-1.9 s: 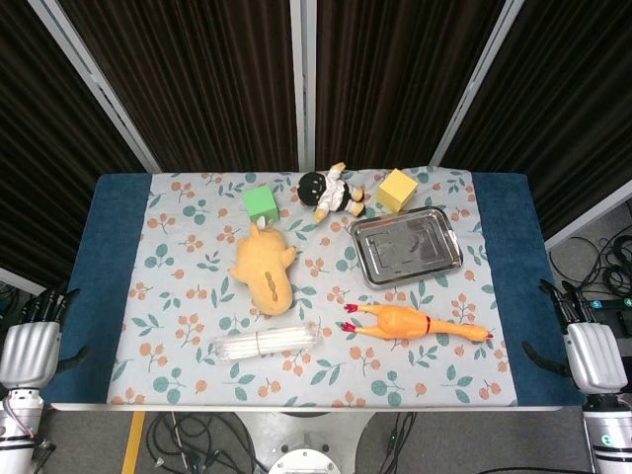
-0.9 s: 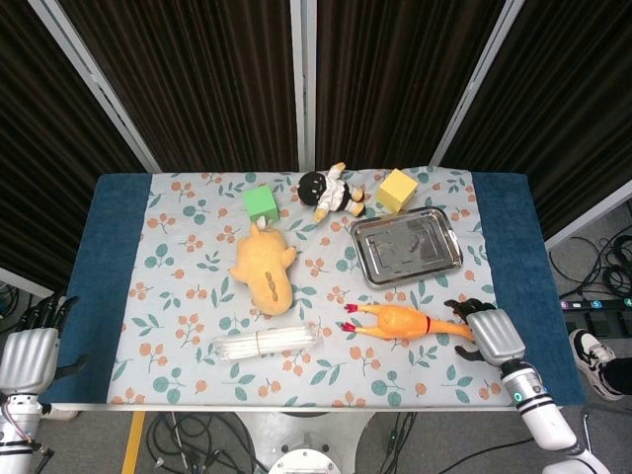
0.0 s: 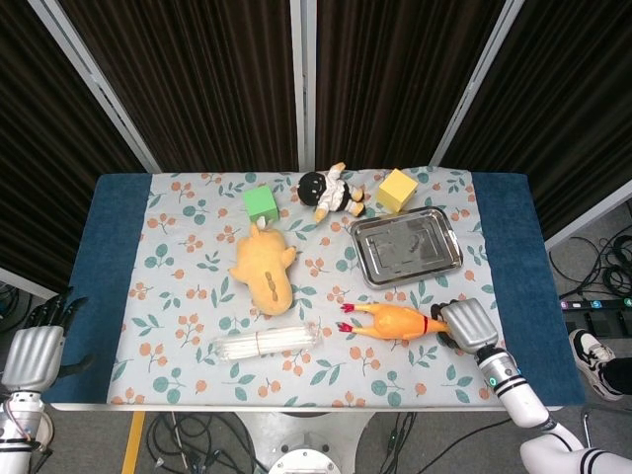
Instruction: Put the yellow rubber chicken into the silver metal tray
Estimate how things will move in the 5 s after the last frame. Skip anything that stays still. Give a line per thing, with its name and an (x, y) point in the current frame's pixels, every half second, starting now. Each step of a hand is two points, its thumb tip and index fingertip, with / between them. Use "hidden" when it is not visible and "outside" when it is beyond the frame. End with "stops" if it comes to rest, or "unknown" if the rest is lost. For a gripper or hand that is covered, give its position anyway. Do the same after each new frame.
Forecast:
yellow rubber chicken: (408, 322) (373, 296) (298, 286) (251, 269) (239, 264) (237, 262) (240, 262) (241, 259) (246, 255) (246, 256) (241, 260)
left robot hand: (92, 356)/(87, 298) (140, 324)/(136, 262) (189, 297)/(194, 231) (210, 293)/(224, 228) (217, 292)/(230, 230) (218, 280)/(220, 240) (215, 267)/(214, 237) (213, 267)/(210, 233) (214, 272)/(215, 224) (215, 269)/(218, 223) (208, 260)/(207, 227)
right robot hand: (438, 335)/(433, 314) (409, 304)/(395, 280) (327, 290)/(311, 266) (277, 272)/(260, 250) (263, 267)/(245, 243) (262, 268)/(244, 247) (259, 276)/(242, 258) (262, 272)/(245, 253) (270, 263)/(252, 239) (268, 265)/(249, 243) (258, 276)/(242, 258)

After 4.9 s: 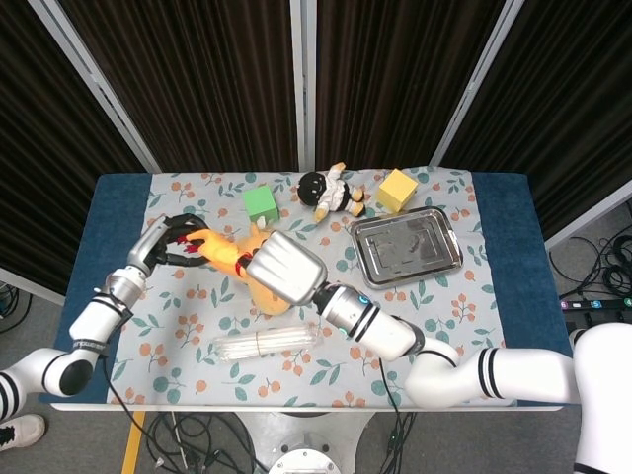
yellow rubber chicken: (240, 261) (244, 256) (248, 256) (237, 258) (231, 259) (231, 262) (245, 258) (308, 237) (385, 232) (418, 242) (420, 254)
left robot hand: (208, 260)/(207, 228) (206, 259)/(205, 224) (195, 277)/(194, 218) (208, 284)/(213, 224) (216, 281)/(220, 235) (213, 270)/(212, 244) (204, 268)/(202, 226) (183, 277)/(177, 216) (167, 288)/(163, 227) (166, 294)/(164, 234) (167, 297)/(166, 238)
right robot hand: (256, 277)/(240, 261) (265, 268)/(249, 247) (273, 260)/(255, 234) (261, 258)/(242, 233) (254, 260)/(235, 236) (254, 271)/(236, 250) (272, 268)/(253, 245) (347, 250)/(333, 224) (422, 252)/(416, 228) (449, 262)/(446, 241) (452, 270)/(451, 233)

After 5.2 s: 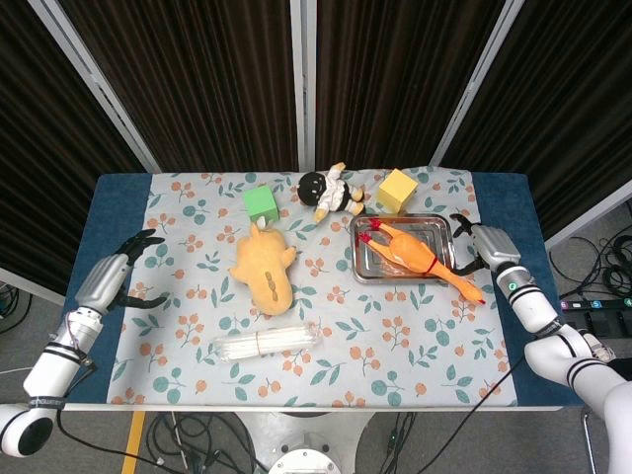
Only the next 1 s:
left robot hand: (166, 298)/(165, 240) (152, 297)/(151, 238) (103, 317)/(99, 257)
right robot hand: (453, 272)/(451, 216) (466, 263)/(464, 199) (521, 319)/(534, 256)

